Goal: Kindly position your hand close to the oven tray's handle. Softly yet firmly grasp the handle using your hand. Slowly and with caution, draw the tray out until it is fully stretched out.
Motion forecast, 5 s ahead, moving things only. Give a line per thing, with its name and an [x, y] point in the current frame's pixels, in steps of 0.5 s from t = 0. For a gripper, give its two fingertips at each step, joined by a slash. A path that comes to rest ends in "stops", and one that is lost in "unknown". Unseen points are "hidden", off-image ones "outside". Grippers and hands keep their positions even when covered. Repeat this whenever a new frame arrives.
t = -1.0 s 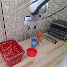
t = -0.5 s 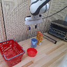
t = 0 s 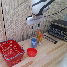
gripper: [39, 26]/[33, 28] [43, 25]/[38, 27] [48, 24]/[43, 27] [51, 23]/[46, 27] [52, 24]/[48, 27] [54, 26]/[50, 30] [57, 26]/[53, 30] [58, 26]/[54, 30] [58, 28]/[54, 31] [60, 28]/[56, 32] [61, 30]/[57, 33]

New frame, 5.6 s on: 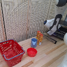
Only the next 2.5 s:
dark metal oven tray: [60, 30] [60, 30] [60, 30] [59, 30] [58, 31] [57, 32]
gripper: [61, 30]/[57, 34] [61, 31]/[59, 32] [60, 31]/[60, 31] [57, 32]/[57, 32] [56, 32]/[55, 32] [54, 34]/[53, 34]

